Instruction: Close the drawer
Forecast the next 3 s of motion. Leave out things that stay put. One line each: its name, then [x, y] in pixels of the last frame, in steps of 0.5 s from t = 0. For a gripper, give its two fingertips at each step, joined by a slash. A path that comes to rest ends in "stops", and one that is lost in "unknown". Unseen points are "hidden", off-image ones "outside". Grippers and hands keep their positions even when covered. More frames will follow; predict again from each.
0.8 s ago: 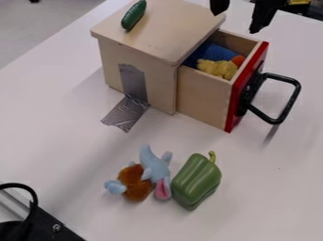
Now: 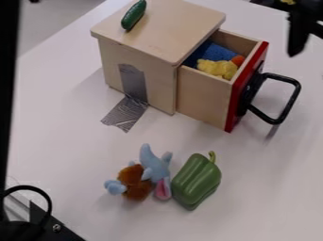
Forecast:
wooden drawer with red front: [225, 80] [225, 80] [222, 78] [222, 78] [222, 78] [211, 75] [205, 73]
black robot gripper: [291, 56]/[321, 75] [290, 89]/[320, 112] [286, 107]/[314, 133] [278, 91]/[307, 118] [259, 110]/[284, 130] [250, 117]/[265, 128] [244, 121]/[254, 127]

